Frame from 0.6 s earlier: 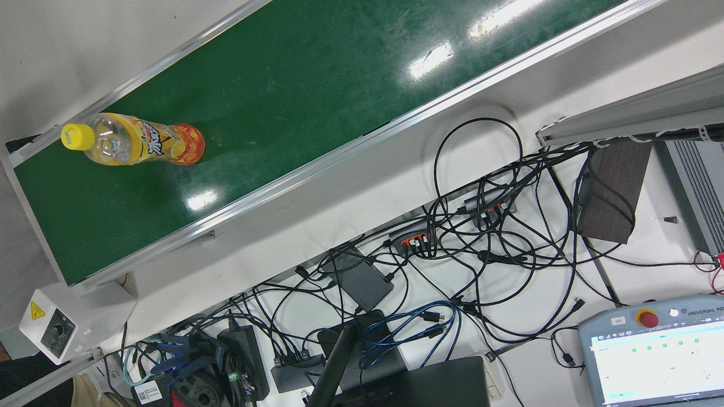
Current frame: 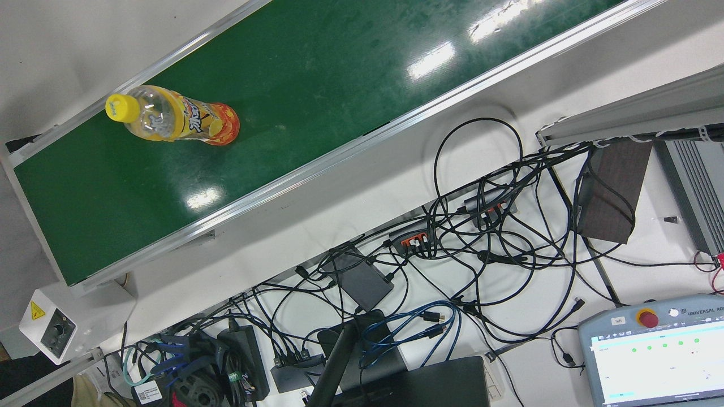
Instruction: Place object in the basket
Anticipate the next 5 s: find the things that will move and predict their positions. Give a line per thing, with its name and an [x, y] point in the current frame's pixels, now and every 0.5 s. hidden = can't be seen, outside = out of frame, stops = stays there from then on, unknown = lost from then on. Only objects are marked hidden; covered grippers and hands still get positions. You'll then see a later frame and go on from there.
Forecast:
iced tea bottle with yellow cap: [173, 116] [213, 92] [253, 68] [294, 44] [338, 19] hidden hidden hidden hidden hidden hidden

